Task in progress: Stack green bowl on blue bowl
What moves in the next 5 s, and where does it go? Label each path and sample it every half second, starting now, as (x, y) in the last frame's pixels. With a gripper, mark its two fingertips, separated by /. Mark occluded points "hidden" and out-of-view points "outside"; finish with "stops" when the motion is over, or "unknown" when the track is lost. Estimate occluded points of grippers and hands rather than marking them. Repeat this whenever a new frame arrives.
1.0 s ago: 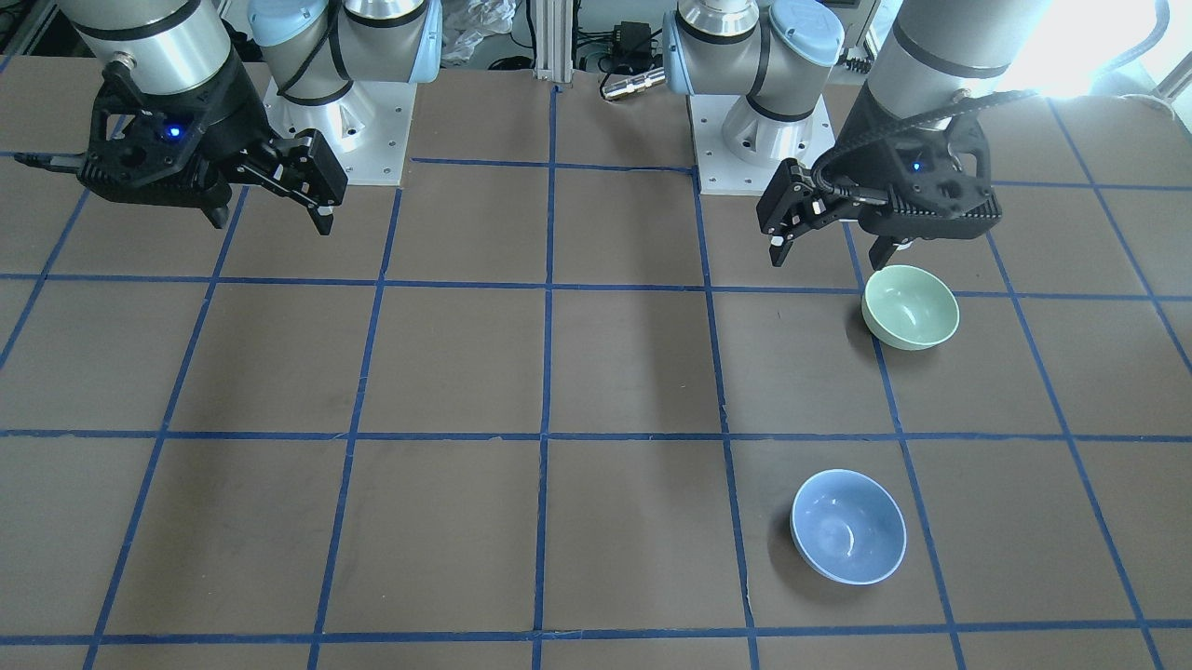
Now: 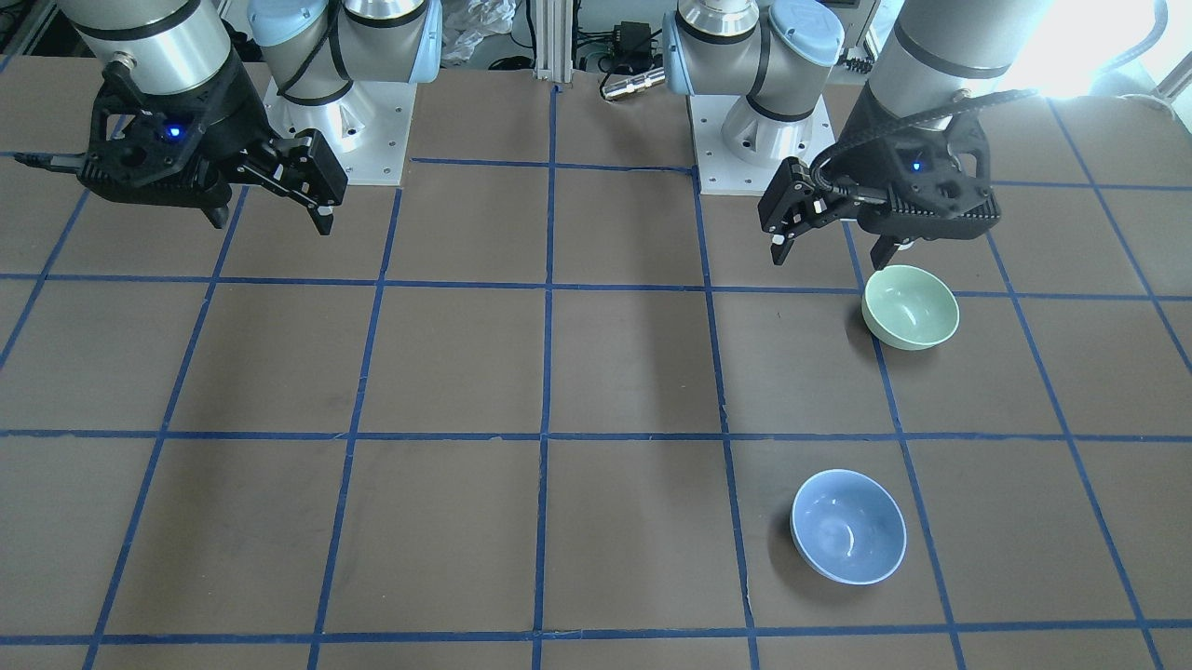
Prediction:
green bowl: (911, 307) (911, 307) (911, 307) (911, 307) (911, 307) (911, 307) (911, 307) (923, 317) (929, 350) (919, 409) (896, 478)
robot's left gripper: (868, 266)/(777, 262) (903, 287)/(816, 279) (949, 301)/(873, 293) (983, 302)/(920, 299) (982, 308)/(928, 308) (971, 310)/(919, 311) (955, 309)/(921, 308) (948, 316)/(946, 316) (974, 345)/(971, 345) (964, 420)/(961, 420) (950, 493)/(947, 493)

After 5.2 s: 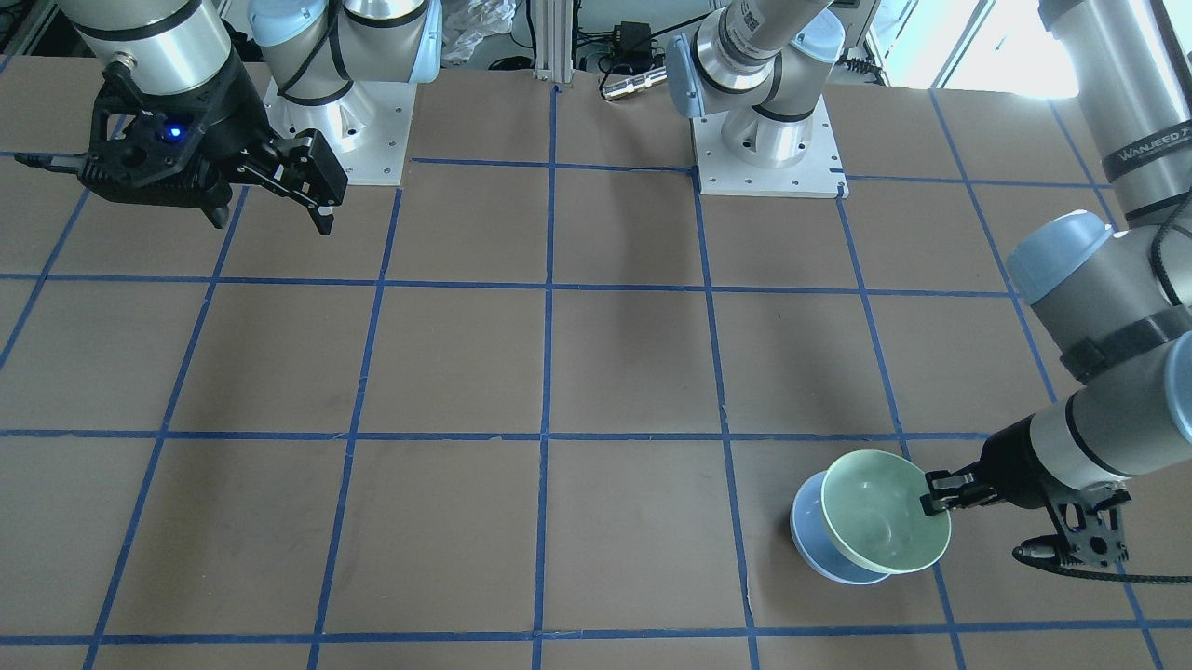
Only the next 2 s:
green bowl: (885, 512) (875, 519) (867, 521) stops
robot's left gripper: (928, 506)/(926, 506) (915, 513)/(912, 513) (934, 517)/(898, 519) (920, 456)/(848, 454) (877, 310)/(784, 311)

